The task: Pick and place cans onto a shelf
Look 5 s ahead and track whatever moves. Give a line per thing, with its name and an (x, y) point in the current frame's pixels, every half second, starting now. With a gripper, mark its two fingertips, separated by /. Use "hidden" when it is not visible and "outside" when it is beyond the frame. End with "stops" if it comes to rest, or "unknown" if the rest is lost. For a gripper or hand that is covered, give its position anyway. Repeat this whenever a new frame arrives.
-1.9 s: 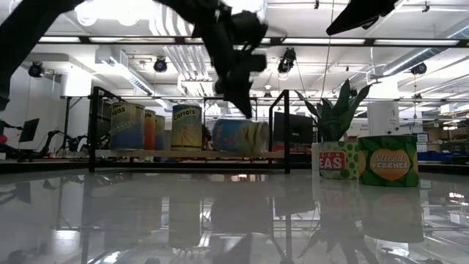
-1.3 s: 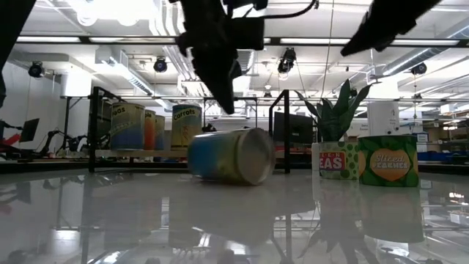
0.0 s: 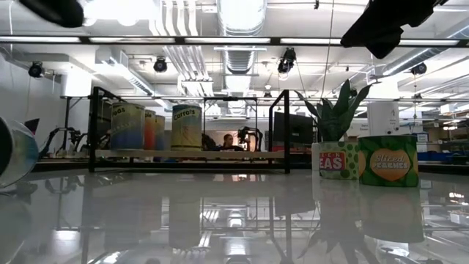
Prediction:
blue and yellow cherries can: (6, 152) (41, 152) (94, 153) (173, 154) (240, 156) (257, 156) (271, 156) (262, 153) (243, 135) (237, 138) (231, 140)
robot's left gripper: outside outside (111, 78)/(111, 78) (111, 115)/(111, 115) (177, 133)/(177, 133) (231, 116)/(231, 116) (228, 133)/(228, 133) (223, 145)/(223, 145) (179, 180)/(179, 180) (133, 158)/(133, 158) (193, 120)/(193, 120)
robot's right gripper: (343, 37)/(343, 37) (342, 36)/(342, 36) (335, 38)/(335, 38) (302, 53)/(302, 56) (315, 103)/(306, 112) (317, 132)/(310, 137) (314, 134)/(311, 136) (308, 128)/(307, 129) (257, 79)/(257, 80) (262, 76)/(262, 78) (270, 124)/(270, 125)

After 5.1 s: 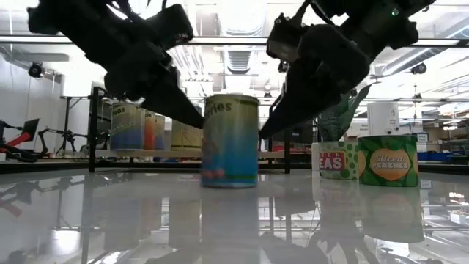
blue and yellow cherries can: (230, 141) (233, 141) (235, 141) (237, 142) (237, 142) (237, 142) (237, 142) (233, 117) (228, 87) (222, 57) (222, 90)
robot's left gripper: (204, 124)/(204, 124) (204, 136)/(204, 136) (198, 141)/(198, 141) (188, 55)/(188, 55) outside outside outside outside outside outside outside
robot's right gripper: (267, 126)/(267, 127) (263, 126)/(263, 126) (277, 96)/(277, 98) (263, 53)/(263, 72) (244, 67)/(246, 85) (244, 82)/(253, 99) (248, 97)/(257, 108) (241, 101)/(248, 111) (235, 60)/(240, 75) (226, 38)/(229, 44) (229, 59)/(232, 64)

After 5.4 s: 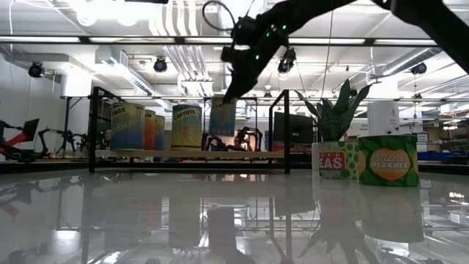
blue and yellow cherries can: (223, 116) (216, 131) (216, 131) (216, 131) (211, 131) (199, 131) (193, 131) stops
robot's right gripper: (224, 100)/(225, 102) (219, 114)/(219, 114) (220, 97)/(221, 99) (238, 110)/(239, 110) (223, 125)/(223, 125) (213, 119)/(213, 119) (210, 118)/(210, 118) (224, 69)/(224, 69) (301, 94)/(301, 94) (359, 114)/(361, 116) (347, 135)/(358, 140)

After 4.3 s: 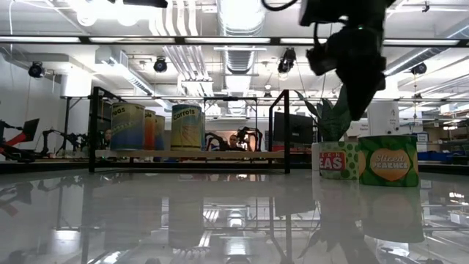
green dotted peas can: (340, 160) (340, 160) (339, 160) (336, 154) (283, 106) (237, 84) (239, 123) (240, 137) stops
robot's right gripper: (353, 115)/(354, 115) (346, 126)/(355, 131) (338, 151)/(353, 152) (336, 155)/(347, 156) (294, 97)/(295, 107) (239, 80)/(236, 82) (249, 130)/(244, 128) (246, 134)/(241, 131) (248, 132)/(243, 129) (238, 116)/(235, 117) (237, 128)/(237, 128)

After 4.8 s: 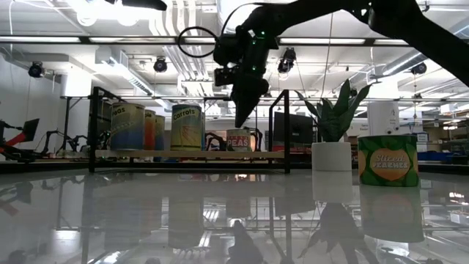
green sliced peaches can: (388, 161) (388, 161) (388, 161) (388, 161) (388, 161) (388, 161) (388, 161) (388, 161) (388, 161) (381, 154) (361, 139)
robot's right gripper: (239, 126)/(238, 127) (240, 134)/(240, 134) (238, 133)/(238, 133) (240, 134)/(240, 134) (240, 115)/(240, 115) (249, 55)/(249, 55) (366, 92)/(366, 92) (378, 107)/(389, 110) (395, 130)/(410, 126) (383, 153)/(398, 147) (362, 129)/(377, 130)

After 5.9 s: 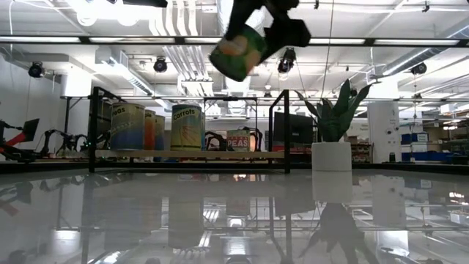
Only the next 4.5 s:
green sliced peaches can: (238, 53) (239, 74) (239, 96) (240, 117) (239, 124) (238, 132) (237, 139) stops
robot's right gripper: (237, 39)/(258, 62) (217, 39)/(235, 62) (222, 61)/(238, 71) (239, 113)/(250, 114) (243, 133)/(251, 129) (240, 137)/(249, 132) (245, 106)/(249, 108) (232, 116)/(232, 116) (238, 129)/(238, 129) (240, 133)/(240, 133)

